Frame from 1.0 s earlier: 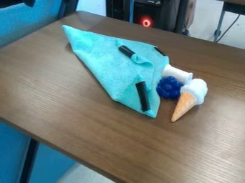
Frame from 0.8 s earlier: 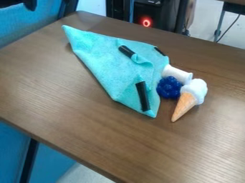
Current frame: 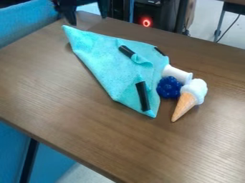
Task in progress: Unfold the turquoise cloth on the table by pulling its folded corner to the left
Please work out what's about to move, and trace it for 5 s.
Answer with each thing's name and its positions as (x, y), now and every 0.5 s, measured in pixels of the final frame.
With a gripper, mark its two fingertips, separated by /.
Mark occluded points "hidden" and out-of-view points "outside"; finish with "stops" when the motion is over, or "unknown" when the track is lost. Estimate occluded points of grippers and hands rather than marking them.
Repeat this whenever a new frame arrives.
turquoise cloth: (121, 65) (121, 65) (121, 65) (121, 65) (121, 65) (121, 65) (120, 65) (120, 64) (119, 64) (118, 65) (108, 66)
black robot gripper: (74, 26)/(104, 18) (96, 31)/(122, 23) (109, 46)/(132, 39) (115, 54)/(136, 48) (118, 55)/(133, 52) (122, 57)/(130, 55) (121, 50)/(127, 49) (120, 41)/(126, 40) (107, 36)/(111, 35) (67, 45)/(72, 42) (36, 47)/(42, 45)

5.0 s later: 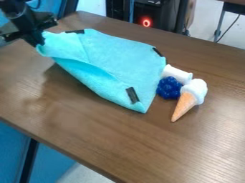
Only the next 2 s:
turquoise cloth: (108, 66) (99, 65) (88, 65) (82, 67) (82, 68)
black robot gripper: (36, 47)/(42, 45) (22, 49)/(29, 46) (9, 49)/(16, 45) (0, 65)/(5, 53) (0, 64)/(9, 52)

